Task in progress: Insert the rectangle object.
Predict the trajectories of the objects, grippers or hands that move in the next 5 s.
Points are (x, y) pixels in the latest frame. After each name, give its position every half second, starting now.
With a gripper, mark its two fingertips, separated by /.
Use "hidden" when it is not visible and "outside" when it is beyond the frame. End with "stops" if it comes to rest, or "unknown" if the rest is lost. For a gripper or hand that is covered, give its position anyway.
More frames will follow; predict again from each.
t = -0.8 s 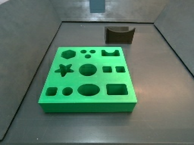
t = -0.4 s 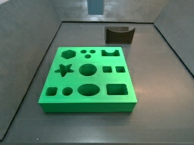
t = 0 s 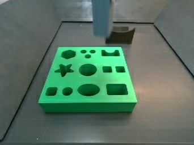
blue rectangular block: (102, 14) (117, 46) (118, 58) (119, 69) (119, 70) (120, 71) (118, 72) (117, 73) (116, 77) (115, 81) (115, 84)
gripper: (113, 0)/outside (126, 44)/(108, 41) (129, 65)/(113, 58) (124, 70)/(113, 60) (119, 73)/(114, 62) (118, 74)/(116, 63) (116, 77)/(114, 65) (117, 76)/(115, 65) (123, 78)/(120, 67) (111, 81)/(110, 69) (114, 90)/(113, 78)

